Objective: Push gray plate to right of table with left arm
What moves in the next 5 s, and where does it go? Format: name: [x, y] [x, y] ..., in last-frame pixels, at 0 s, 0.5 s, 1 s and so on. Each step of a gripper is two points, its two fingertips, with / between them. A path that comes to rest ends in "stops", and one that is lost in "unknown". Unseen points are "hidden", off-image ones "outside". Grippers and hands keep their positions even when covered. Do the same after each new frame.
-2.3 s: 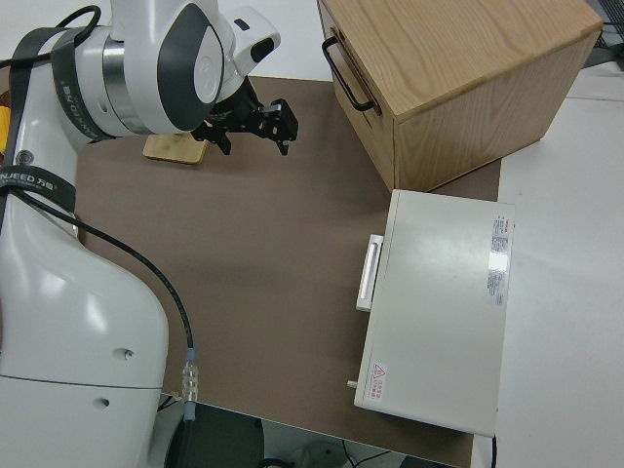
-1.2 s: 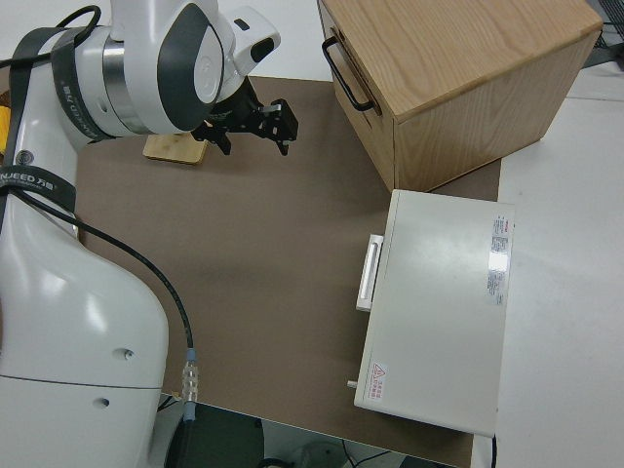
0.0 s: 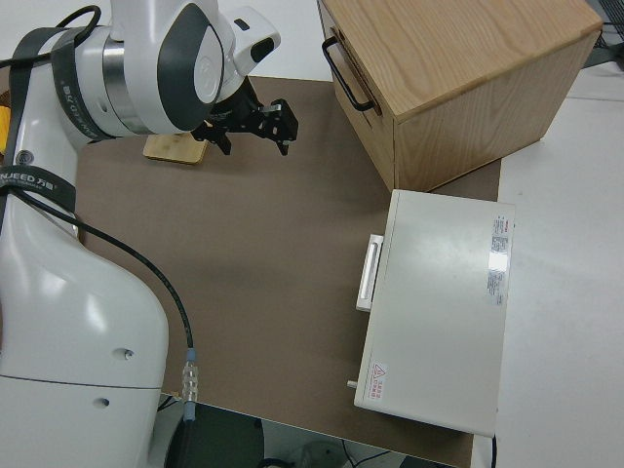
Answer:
left gripper: [45, 185]/[21, 185] [39, 194]/[20, 194] [34, 203]/[19, 201] [30, 211]/[19, 208] [26, 218]/[20, 214] [24, 225]/[21, 220] [23, 229]/[21, 224] stops

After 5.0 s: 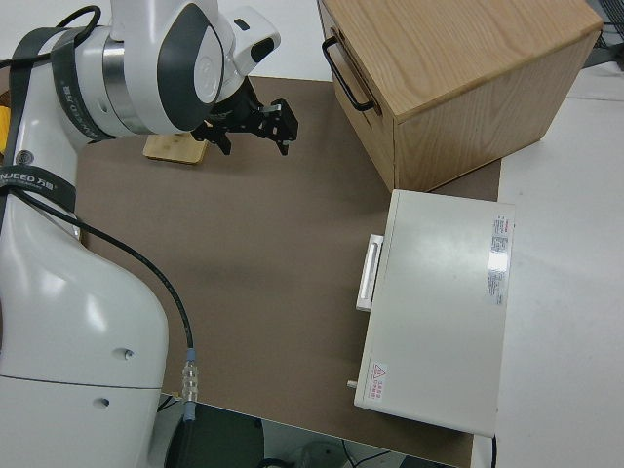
gray plate: [51, 232] [73, 237] [95, 242] [120, 247] [146, 253] [173, 262] [200, 264] [218, 266] [232, 269] stops
left gripper: [25, 234]/[23, 228] [45, 238]/[44, 232] [66, 242]/[65, 235] [90, 247]/[89, 240] [115, 253]/[115, 245] [142, 261]/[141, 251] [169, 265]/[170, 255] [188, 268]/[189, 258] [200, 270]/[202, 260] [200, 264]/[202, 254] [194, 255]/[196, 244]

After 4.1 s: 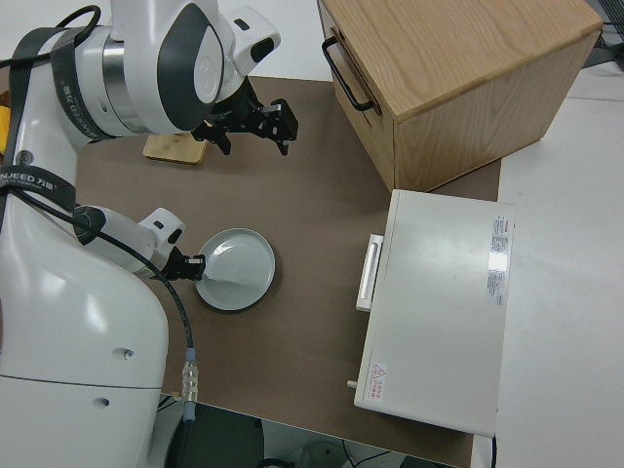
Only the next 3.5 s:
left gripper: [204, 270]/[206, 260] [198, 261]/[200, 251] [193, 253]/[195, 242] [169, 236]/[170, 227] [111, 205]/[105, 198] [62, 180]/[52, 175] [57, 177]/[41, 175] [52, 174]/[31, 174]

